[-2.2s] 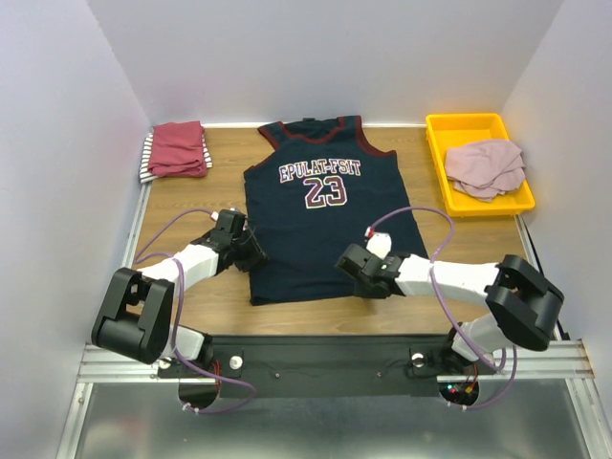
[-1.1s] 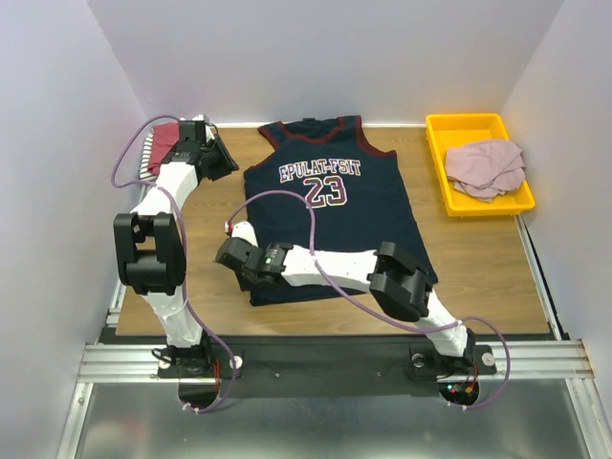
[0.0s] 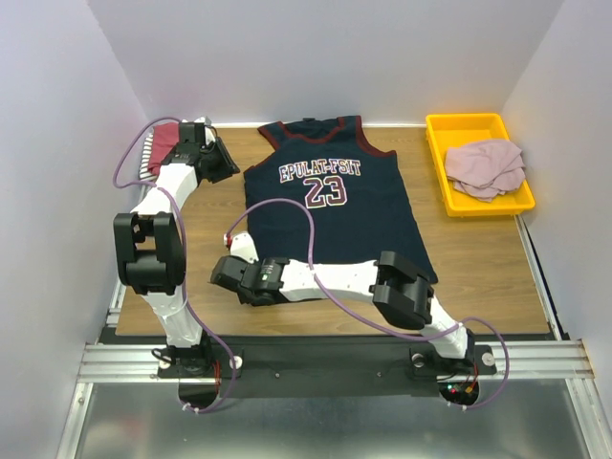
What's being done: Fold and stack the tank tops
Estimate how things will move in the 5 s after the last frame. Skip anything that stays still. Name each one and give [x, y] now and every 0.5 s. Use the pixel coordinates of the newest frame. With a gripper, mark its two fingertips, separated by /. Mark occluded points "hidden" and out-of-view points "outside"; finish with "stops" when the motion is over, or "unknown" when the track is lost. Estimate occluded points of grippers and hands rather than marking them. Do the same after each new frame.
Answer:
navy number 23 tank top: [332, 216] [332, 216] [332, 216] [332, 216] [332, 216] [335, 218] [342, 226] [342, 229] [339, 230] stops
robot's left gripper: [232, 174]/[239, 170] [232, 174]/[239, 170] [234, 175]/[240, 172] [234, 175]/[240, 172] [234, 176]/[241, 173] [236, 191]/[242, 187] [235, 200]/[245, 191] [243, 214]/[254, 205] [241, 201]/[241, 201] [238, 200]/[241, 197] [241, 205]/[248, 201]
robot's right gripper: [245, 289]/[250, 287] [246, 299]/[252, 296] [243, 289]/[251, 286] [250, 290]/[258, 287] [248, 299]/[257, 296] [265, 304]/[265, 304] [300, 330]/[300, 330] [296, 330]/[296, 330] [284, 328]/[284, 328] stops

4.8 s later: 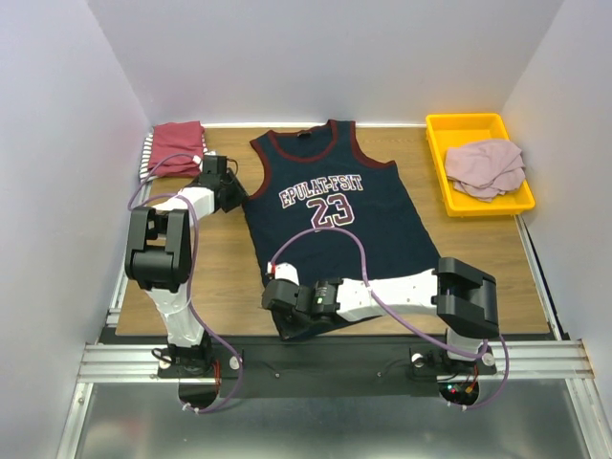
navy number 23 tank top: [337, 230] [337, 230] [337, 230] [335, 230] [315, 229] [312, 227] [322, 226] [326, 224] stops
robot's left gripper: [240, 203]/[248, 198] [243, 207]/[247, 204] [244, 205]/[244, 205] [242, 204]/[242, 204] [218, 201]/[218, 201] [229, 183]/[229, 183] [262, 186]/[262, 186] [276, 177]/[276, 177] [282, 185]/[282, 185] [287, 183]/[287, 183] [288, 184]/[295, 180]
robot's right gripper: [282, 330]/[282, 330] [282, 330]/[282, 330] [282, 330]/[282, 330] [283, 330]/[283, 330] [263, 331]/[263, 331] [259, 322]/[259, 322] [299, 311]/[299, 311] [316, 308]/[316, 308] [328, 305]/[328, 305] [333, 307]/[333, 307] [330, 295]/[342, 297]

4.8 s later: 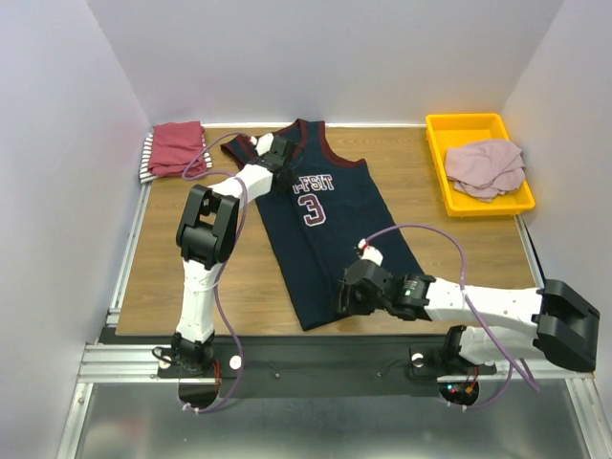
navy number 23 tank top: [330, 224] [330, 224] [316, 231] [303, 239] stops
robot's left gripper: [287, 185]/[291, 183] [285, 173]/[290, 170] [269, 199]/[271, 197] [253, 196]/[255, 194] [255, 167]/[263, 162] [320, 229]/[326, 228] [361, 300]/[368, 301] [366, 303]/[373, 304] [365, 304]/[373, 305] [372, 321]/[383, 324] [378, 325]/[389, 328]
robot's right gripper: [330, 305]/[341, 306] [318, 291]/[330, 291] [319, 306]/[330, 303] [267, 327]/[277, 321] [280, 282]/[297, 279] [374, 192]/[384, 197] [363, 195]/[371, 198] [362, 190]/[370, 194] [359, 190]/[367, 193] [363, 193]/[363, 193] [364, 193]/[364, 193]

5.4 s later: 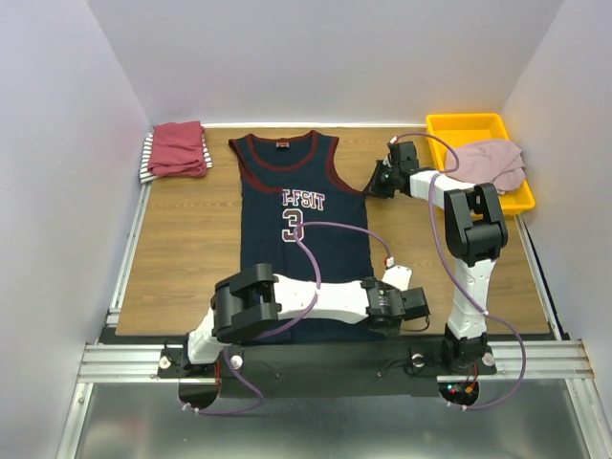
robot's left gripper: [379, 326]/[390, 329] [383, 331]/[386, 333] [387, 331]/[387, 331] [383, 324]/[393, 329] [383, 329]/[391, 333] [386, 332]/[386, 332] [391, 329]/[391, 329] [398, 320]/[398, 320] [367, 320]/[367, 320] [336, 327]/[336, 327] [324, 334]/[324, 334]
robot's right gripper: [363, 193]/[363, 193] [363, 193]/[363, 193] [363, 192]/[363, 192] [364, 191]/[364, 191] [364, 192]/[364, 192] [364, 192]/[364, 192] [367, 191]/[367, 191] [375, 189]/[375, 189] [349, 178]/[349, 178] [319, 183]/[319, 183] [310, 183]/[310, 183]

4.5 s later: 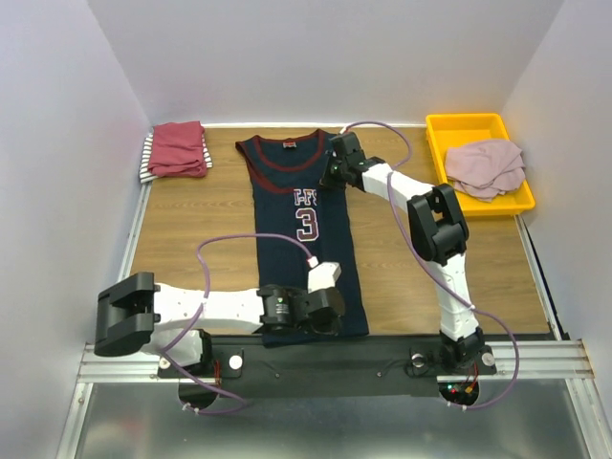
robot's left gripper: [336, 327]/[336, 327] [324, 334]/[324, 334] [322, 336]/[322, 336] [321, 337]/[321, 337] [319, 340]/[319, 340] [312, 322]/[324, 321] [273, 287]/[279, 284] [258, 312]/[271, 305] [256, 336]/[276, 327] [259, 341]/[271, 336] [264, 345]/[272, 341]
robot's right gripper: [319, 183]/[319, 183] [310, 183]/[310, 183] [309, 188]/[309, 188] [305, 187]/[305, 187] [301, 190]/[301, 190] [292, 182]/[310, 187] [317, 189]/[337, 193] [346, 278]/[366, 281] [351, 314]/[370, 318] [346, 328]/[365, 331] [347, 338]/[364, 341]

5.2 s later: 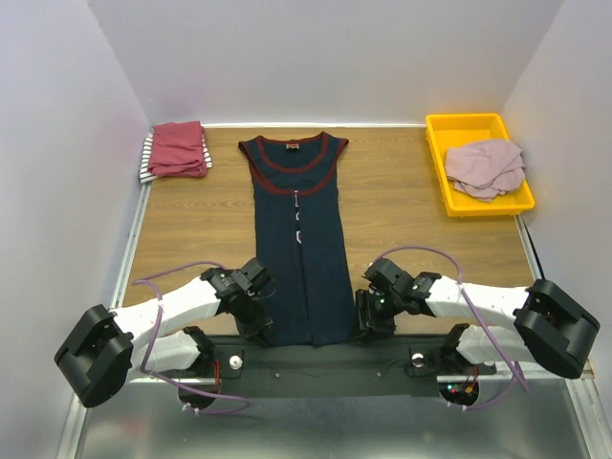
navy number 23 tank top: [300, 238] [300, 237] [298, 231] [297, 210] [296, 200] [296, 194] [296, 188] [296, 182] stops
robot's left gripper: [267, 342]/[271, 340] [269, 335]/[269, 335] [275, 305]/[275, 305] [275, 263]/[275, 263] [273, 230]/[273, 230] [277, 208]/[277, 208] [274, 194]/[274, 194] [273, 188]/[273, 188] [267, 177]/[276, 168] [254, 160]/[257, 157] [262, 179]/[263, 179]
robot's right gripper: [349, 337]/[362, 340] [346, 325]/[348, 325] [333, 306]/[333, 306] [329, 258]/[329, 258] [324, 232]/[324, 232] [325, 210]/[325, 210] [322, 196]/[322, 196] [323, 193]/[323, 193] [320, 182]/[330, 187] [320, 174]/[336, 181] [323, 178]/[337, 182]

